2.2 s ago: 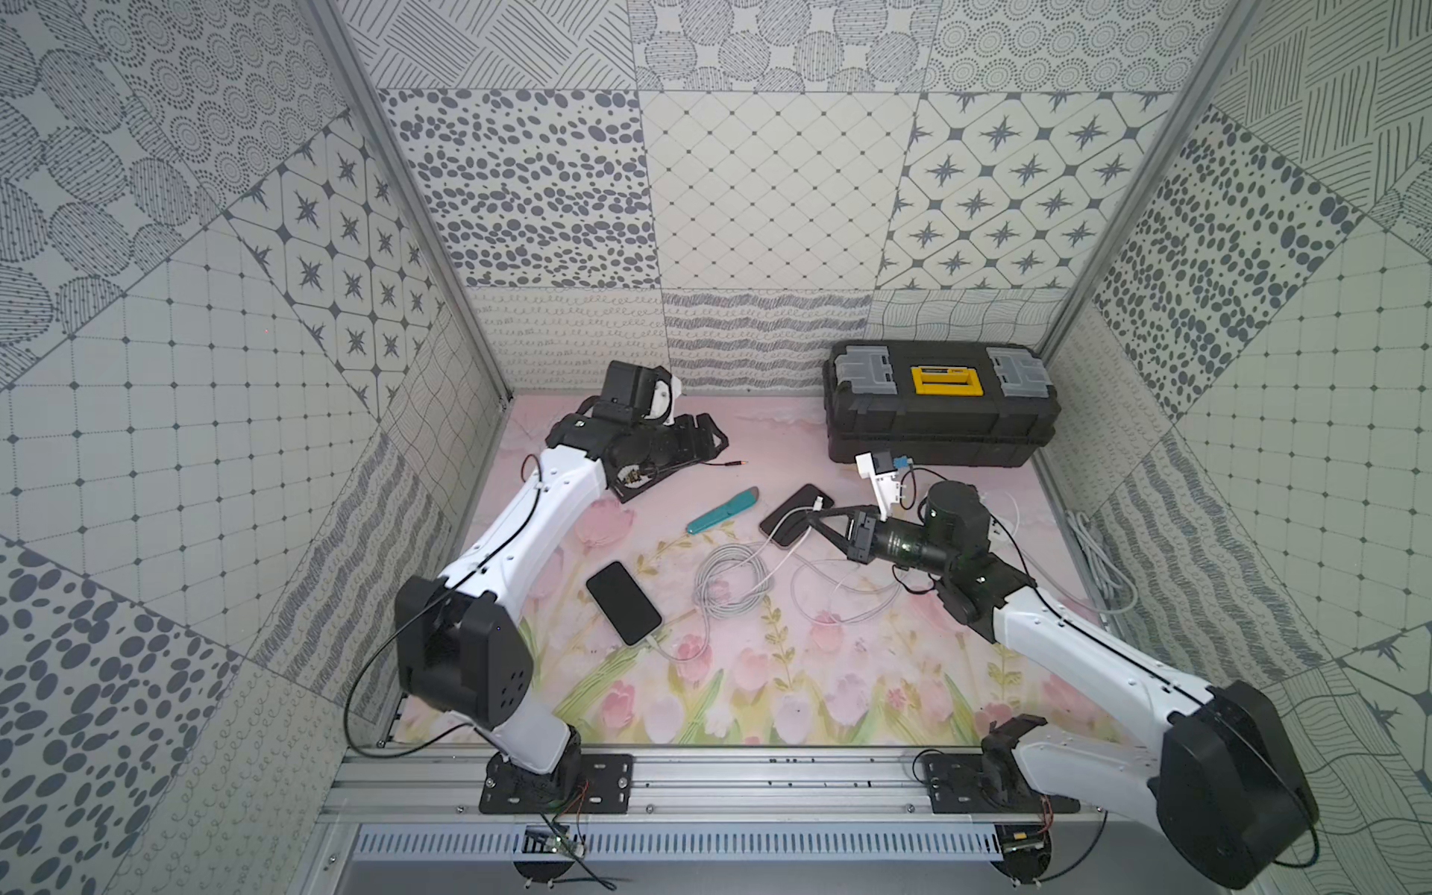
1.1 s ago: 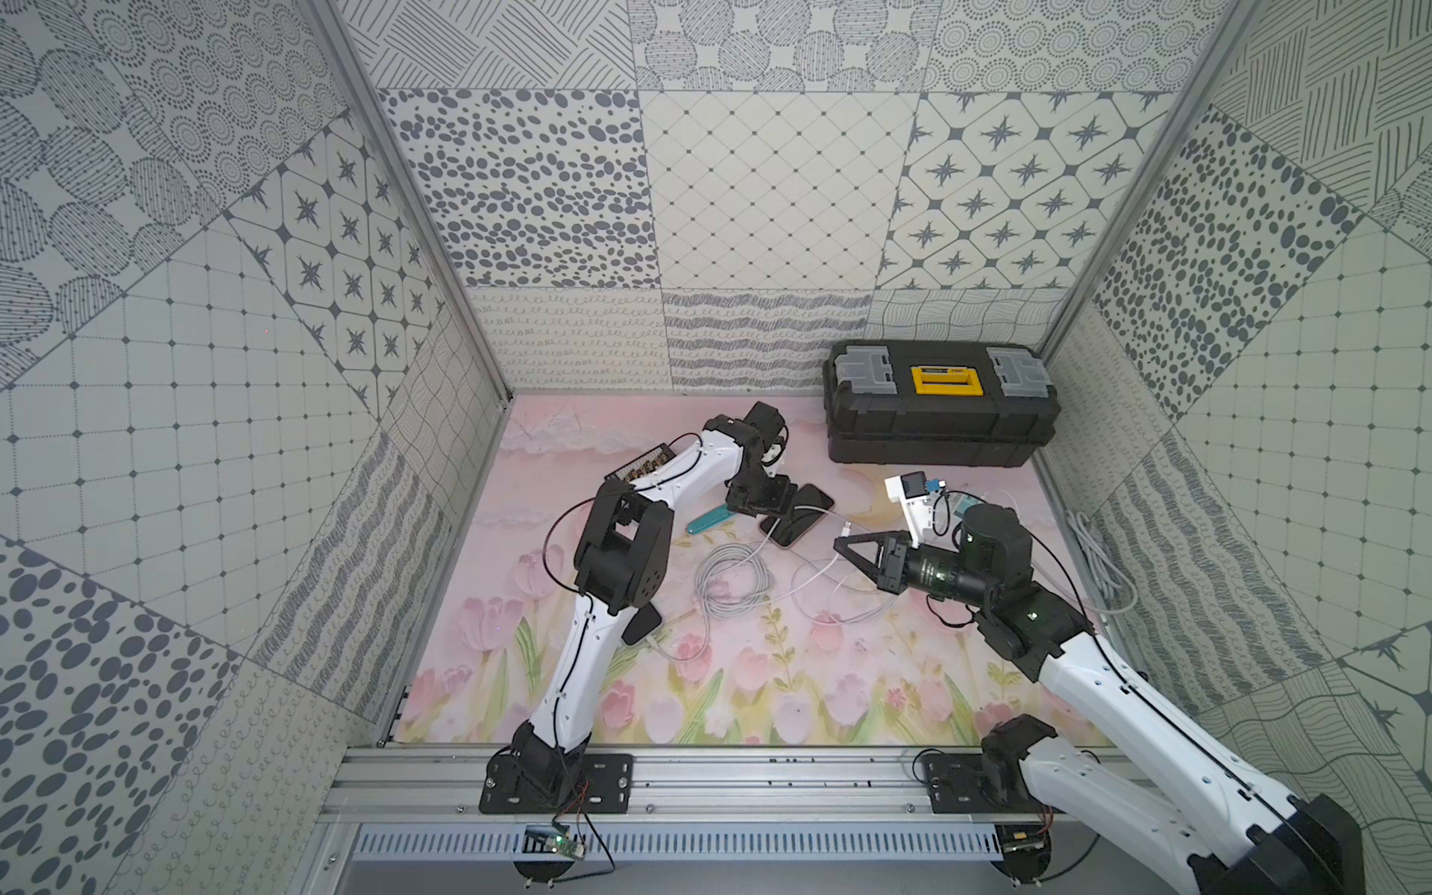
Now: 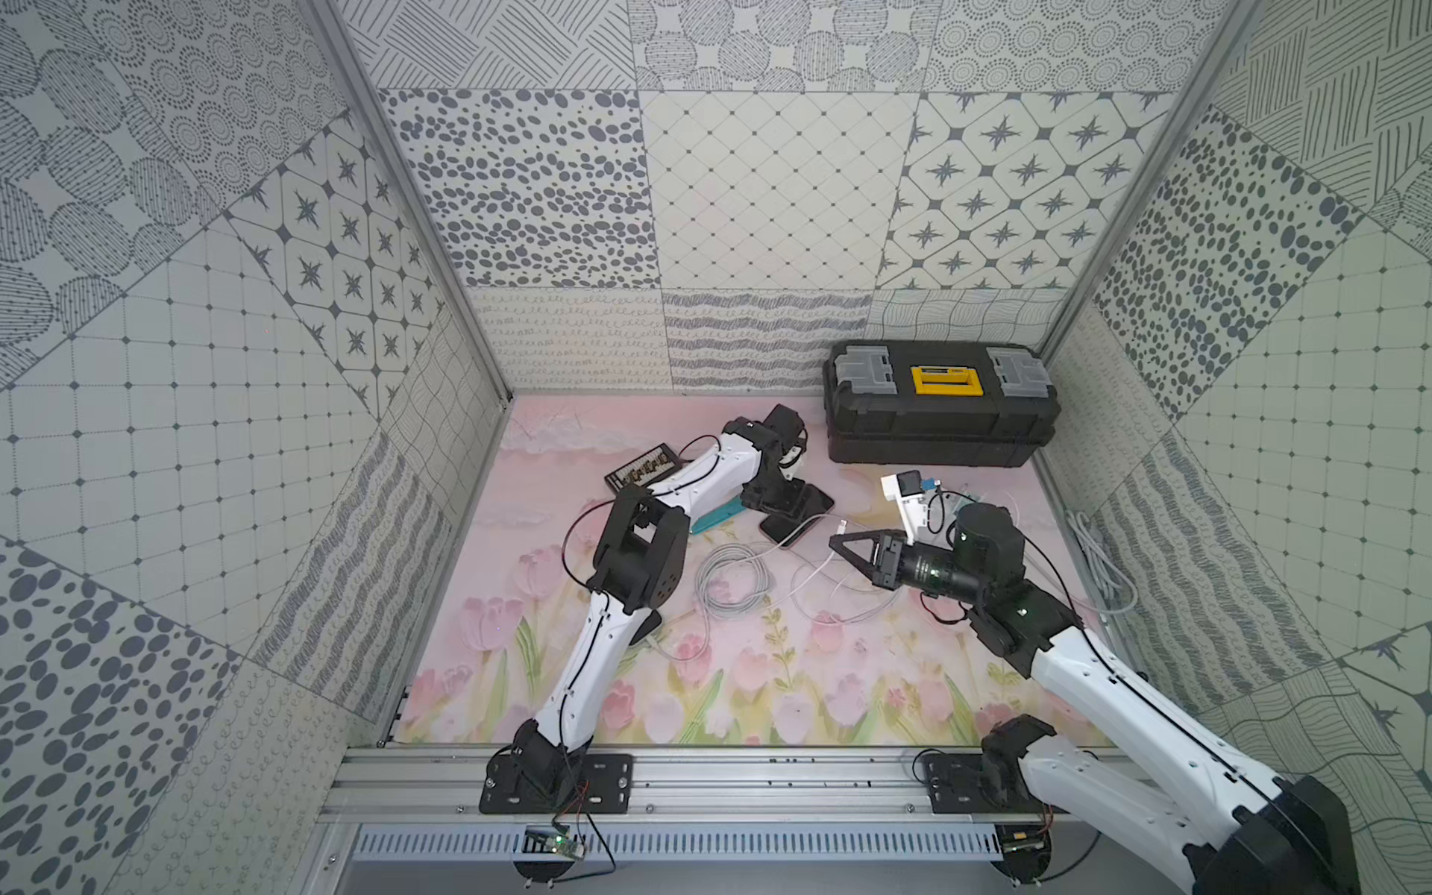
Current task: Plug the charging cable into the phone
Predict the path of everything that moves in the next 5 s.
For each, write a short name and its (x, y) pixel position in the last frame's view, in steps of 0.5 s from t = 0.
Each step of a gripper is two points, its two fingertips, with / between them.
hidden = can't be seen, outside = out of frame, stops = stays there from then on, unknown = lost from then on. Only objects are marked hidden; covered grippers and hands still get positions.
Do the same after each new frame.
black smartphone: (797, 515) (797, 515) (795, 514) (792, 512) (791, 511) (790, 510) (789, 510) (786, 509) (774, 484) (729, 471) (683, 494)
robot's left gripper: (774, 510)/(807, 521) (786, 508)/(821, 532) (783, 501)/(821, 529) (781, 492)/(819, 521) (779, 494)/(816, 522) (783, 496)/(814, 520) (782, 497)/(813, 524) (779, 499)/(806, 522) (763, 487)/(796, 501) (712, 448)/(750, 435) (667, 522)/(698, 493)
robot's right gripper: (831, 541)/(833, 540) (831, 541)/(833, 541) (831, 541)/(832, 541) (828, 541)/(829, 541) (823, 543)/(825, 543) (823, 542)/(825, 542) (824, 542)/(825, 542) (824, 541)/(826, 541) (825, 540)/(827, 540) (803, 538)/(805, 538) (720, 540)/(722, 541)

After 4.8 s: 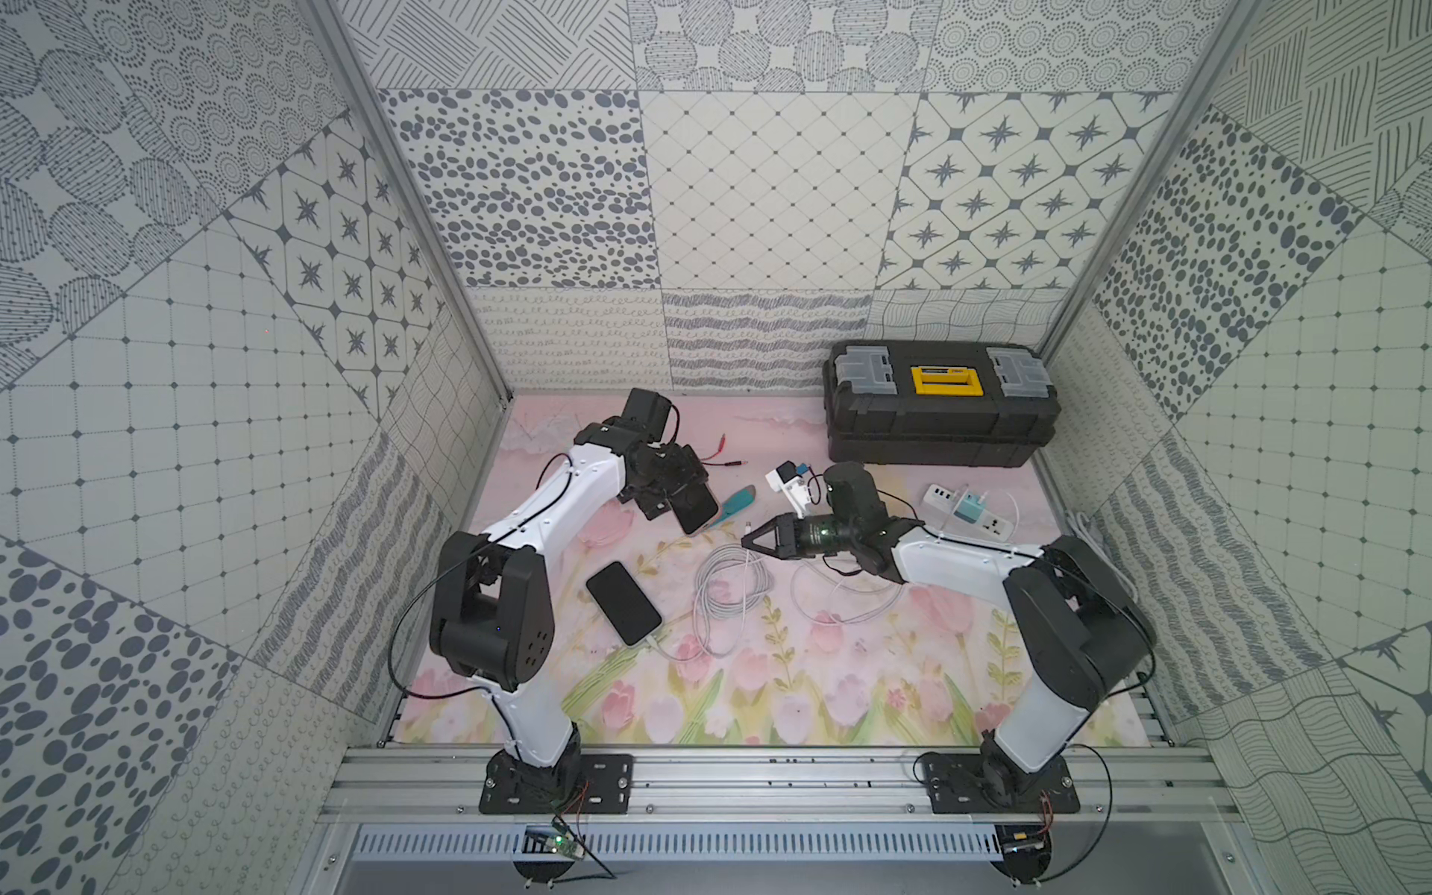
robot's right gripper: (742, 542)/(744, 543) (709, 556)/(711, 557) stops

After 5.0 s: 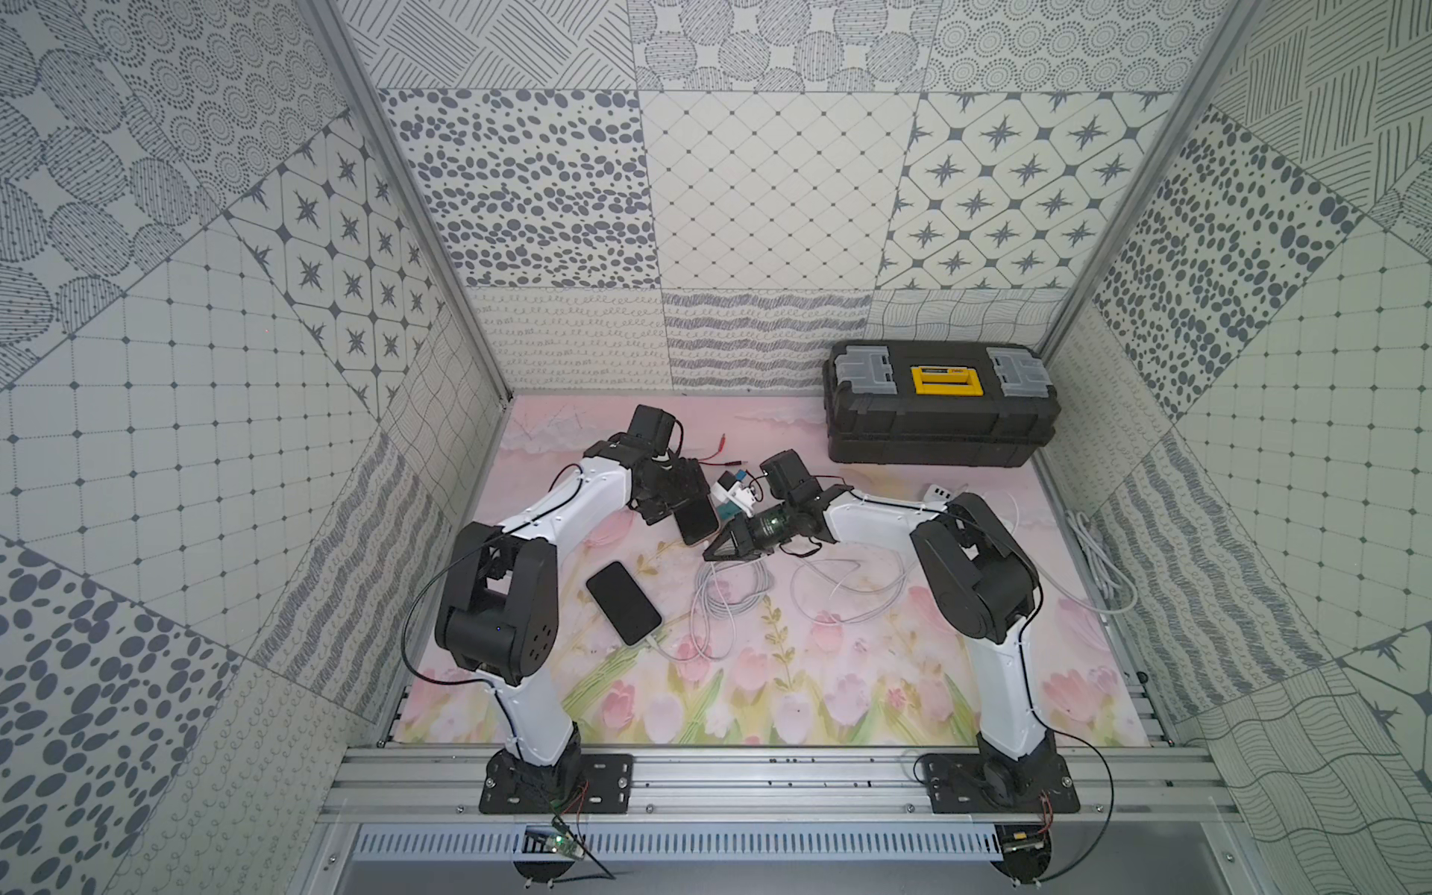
robot's right gripper: (706, 556)/(708, 556) (708, 558)/(709, 558) (709, 557)/(711, 557) (711, 555)/(713, 555) (714, 554)/(715, 554) (716, 552)/(717, 551) (716, 549)/(718, 549) (716, 549)/(718, 549) (717, 549)/(719, 549) (718, 546)/(720, 545) (721, 512)/(730, 510)

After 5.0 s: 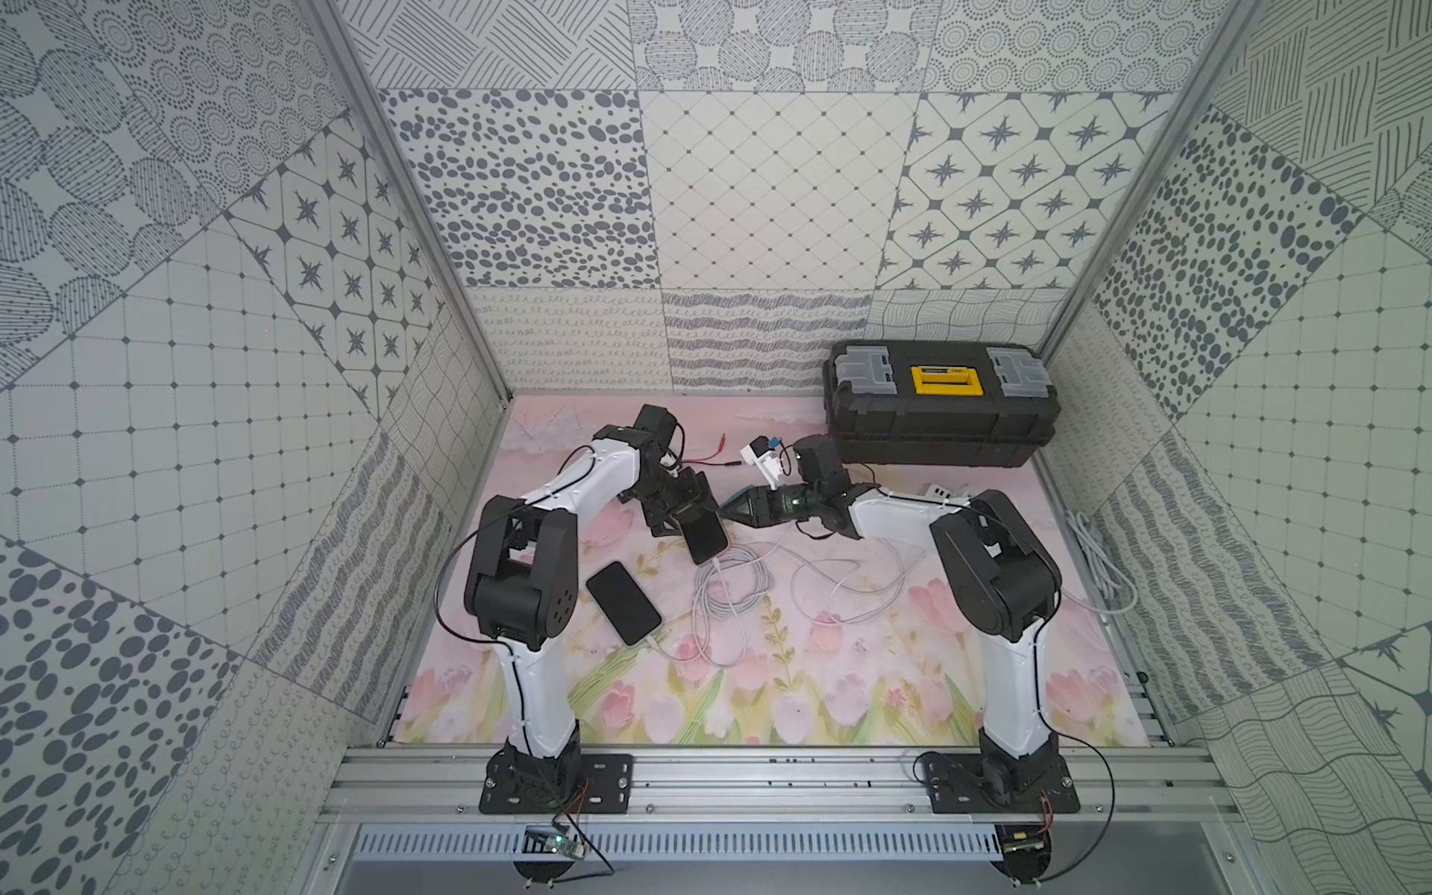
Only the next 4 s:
black smartphone: (698, 521) (681, 549) (671, 566) stops
robot's left gripper: (686, 532)/(720, 511) (669, 558)/(705, 537) (653, 581)/(690, 559) (653, 580)/(693, 554) (654, 572)/(697, 542) (608, 570)/(658, 558) (600, 551)/(652, 545) stops
robot's right gripper: (721, 512)/(729, 511) (736, 511)/(747, 509) (745, 513)/(757, 512) (748, 513)/(762, 512) (755, 511)/(771, 509) (847, 497)/(898, 491) (923, 519)/(979, 524) (923, 499)/(978, 505) (924, 504)/(978, 510)

